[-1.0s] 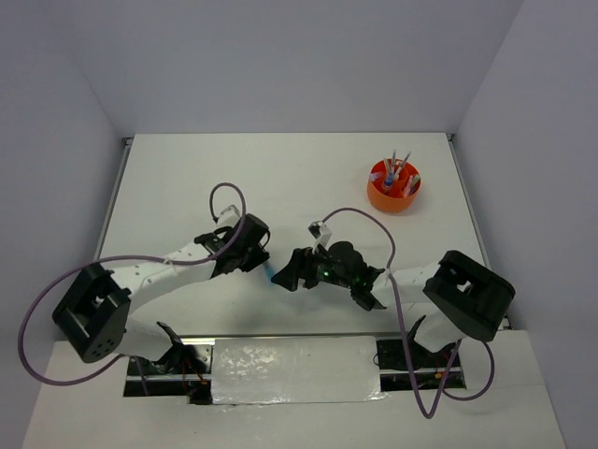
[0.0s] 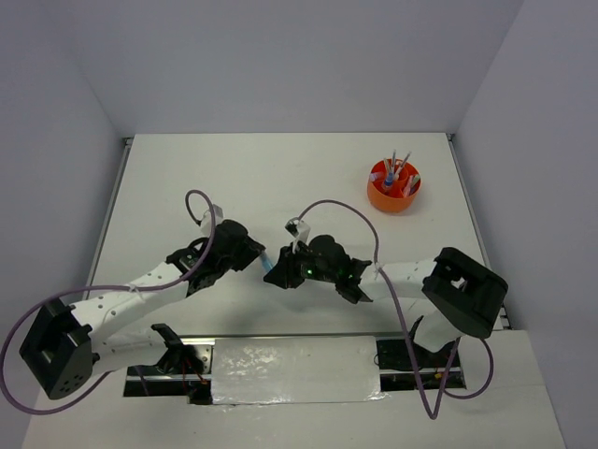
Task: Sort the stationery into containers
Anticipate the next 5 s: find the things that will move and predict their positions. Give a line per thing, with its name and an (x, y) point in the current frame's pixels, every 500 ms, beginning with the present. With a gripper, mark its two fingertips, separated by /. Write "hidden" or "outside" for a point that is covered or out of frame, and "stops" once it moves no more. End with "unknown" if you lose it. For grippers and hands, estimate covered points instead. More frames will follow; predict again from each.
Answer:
light blue highlighter: (267, 263) (278, 253) (294, 281) (298, 287) (300, 288) (301, 278) (302, 264) (302, 256) (300, 252) (313, 230) (344, 188)
robot's left gripper: (257, 253)/(263, 248) (240, 226)/(265, 211) (277, 247)/(286, 269) (293, 270)/(291, 293) (293, 275)/(291, 295) (292, 283)/(291, 288) (291, 265)/(291, 270) (292, 254)/(291, 258) (295, 254)/(295, 257) (293, 247)/(293, 254) (237, 236)/(263, 227)
robot's right gripper: (265, 276)/(269, 274) (282, 270)/(286, 267) (306, 298)/(308, 292) (312, 304)/(312, 298) (312, 303)/(312, 297) (312, 305)/(311, 291) (308, 268)/(318, 245) (314, 246)/(316, 234) (305, 240)/(309, 233) (304, 237)/(305, 234) (366, 164)/(372, 166)

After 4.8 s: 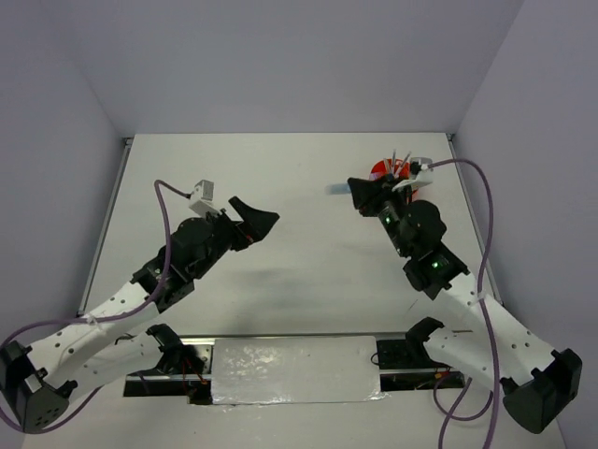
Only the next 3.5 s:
light blue highlighter: (344, 188) hidden hidden hidden hidden hidden (377, 179) (377, 179)
robot's left gripper: (256, 224)/(277, 215) (225, 253)/(254, 252) (206, 250)/(238, 252) (204, 251)/(236, 252) (204, 251)/(236, 253) (203, 251)/(236, 252) (179, 242)/(215, 239) (146, 243)/(182, 236)
robot's right gripper: (349, 179)/(355, 180) (371, 144)/(378, 144) (371, 143)/(378, 142) (373, 148)/(379, 148) (373, 153)/(386, 152) (359, 151)/(390, 148) (383, 178)/(421, 176) (403, 233)/(437, 227)

